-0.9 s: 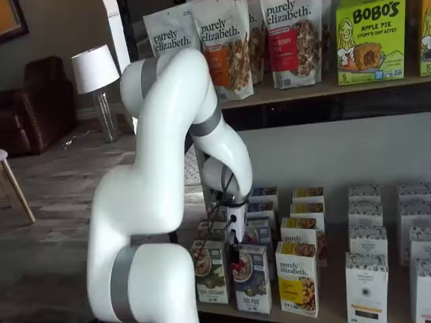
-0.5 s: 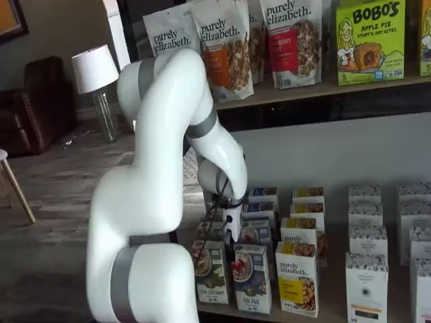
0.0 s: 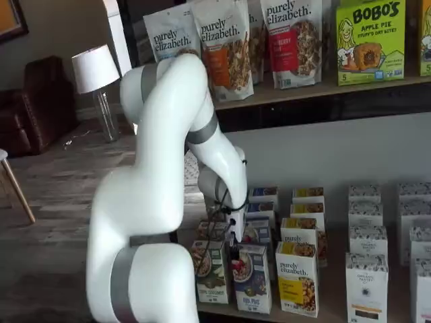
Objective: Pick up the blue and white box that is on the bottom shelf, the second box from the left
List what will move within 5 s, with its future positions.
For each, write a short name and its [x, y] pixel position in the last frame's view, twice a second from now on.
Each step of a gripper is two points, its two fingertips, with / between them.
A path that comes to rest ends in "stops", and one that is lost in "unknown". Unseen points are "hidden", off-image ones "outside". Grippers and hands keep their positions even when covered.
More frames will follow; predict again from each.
gripper: [235, 257]/[240, 234] [242, 256]/[246, 234] [243, 257]/[247, 235] [244, 258]/[249, 237] [245, 261]/[249, 241] [246, 264]/[250, 244] [246, 265]/[250, 245] [247, 263]/[250, 249] [247, 262]/[249, 250] [246, 262]/[248, 251] [241, 261]/[244, 250]

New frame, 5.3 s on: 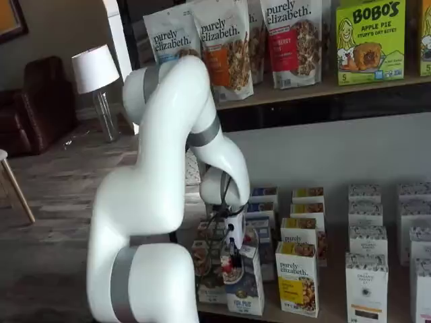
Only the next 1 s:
gripper: [237, 262]/[240, 250] [230, 263]/[233, 251] [226, 262]/[229, 251]

